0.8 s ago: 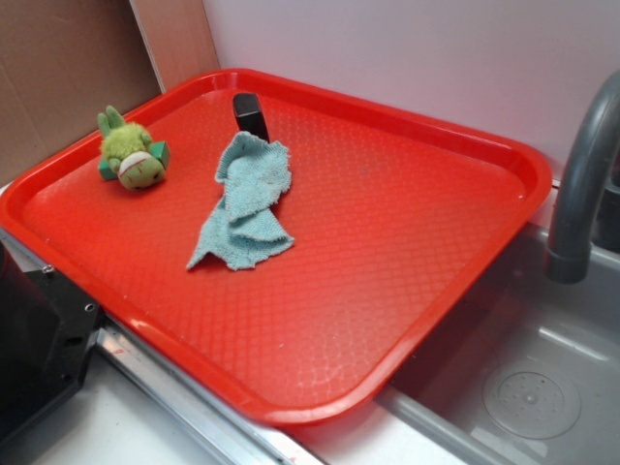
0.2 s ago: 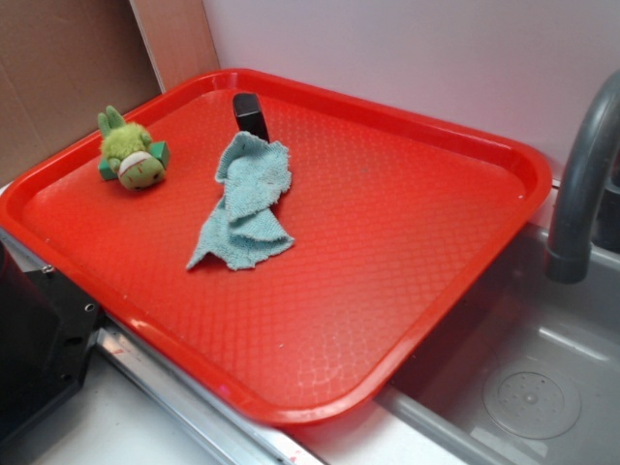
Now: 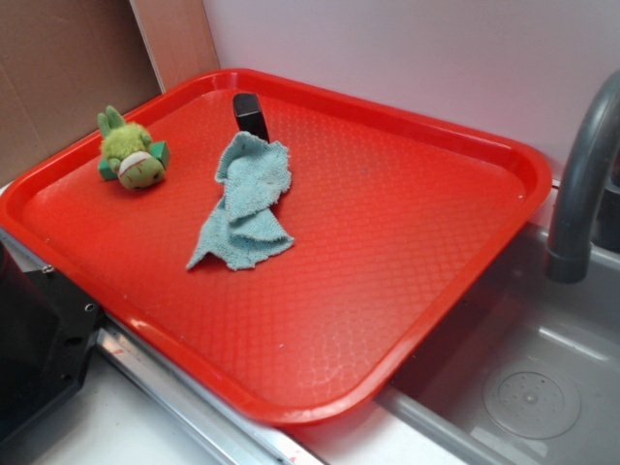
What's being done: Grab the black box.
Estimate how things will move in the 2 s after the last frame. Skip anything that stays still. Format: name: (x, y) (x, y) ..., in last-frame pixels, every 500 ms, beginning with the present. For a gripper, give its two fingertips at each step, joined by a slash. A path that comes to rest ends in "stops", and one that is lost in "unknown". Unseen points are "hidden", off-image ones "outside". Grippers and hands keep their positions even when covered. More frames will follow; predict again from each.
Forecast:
robot's right gripper: outside outside (171, 46)/(246, 31) (230, 105)/(299, 93) (212, 114)/(279, 106)

